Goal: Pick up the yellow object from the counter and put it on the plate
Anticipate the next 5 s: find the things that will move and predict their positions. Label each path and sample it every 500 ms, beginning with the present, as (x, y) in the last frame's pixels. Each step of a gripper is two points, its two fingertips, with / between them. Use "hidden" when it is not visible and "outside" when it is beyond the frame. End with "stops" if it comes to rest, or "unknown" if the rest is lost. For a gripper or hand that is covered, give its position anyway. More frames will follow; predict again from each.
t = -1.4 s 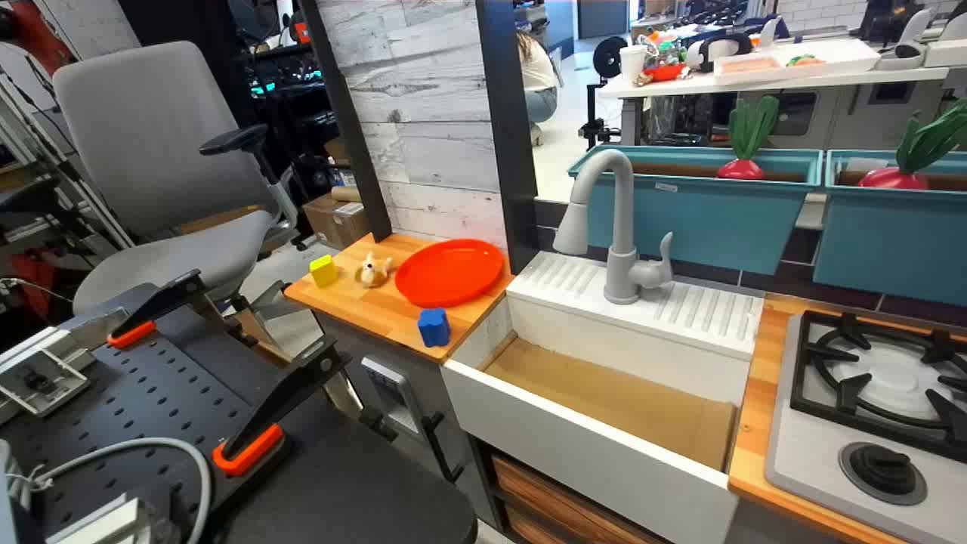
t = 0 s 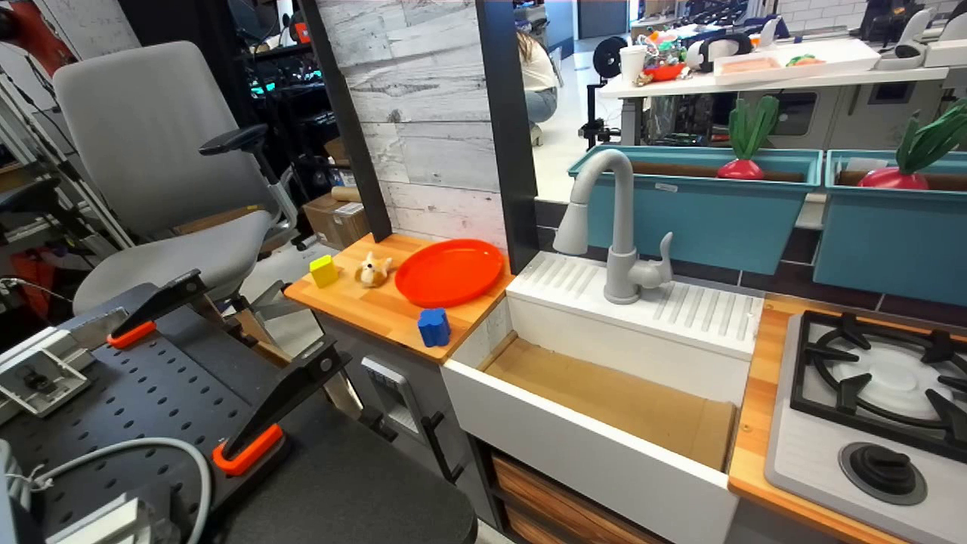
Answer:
black robot gripper: outside outside outside outside (142, 79)/(199, 71) (201, 178)/(253, 184) (260, 232)/(306, 245) (289, 252)/(328, 268) (299, 257)/(333, 272) (310, 281)/(329, 286) (309, 281)/(324, 285)

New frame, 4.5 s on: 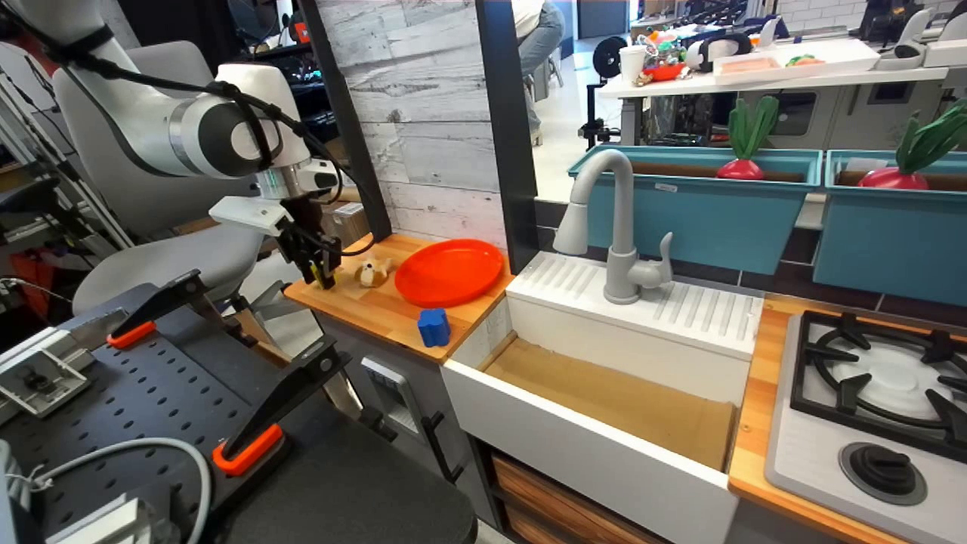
yellow block: (323, 270) (323, 270) (319, 246) (355, 232) (390, 231) (424, 237) (439, 246) (444, 257) (449, 267) stops
black robot gripper: (310, 281)/(329, 286) (309, 282)/(325, 287) (305, 257)/(320, 261) (339, 242)/(354, 247) (373, 240)/(388, 245) (407, 245)/(422, 251) (422, 253)/(439, 260) (428, 262)/(446, 271) (434, 272)/(453, 283) (405, 256)/(431, 266) (381, 242)/(413, 251)

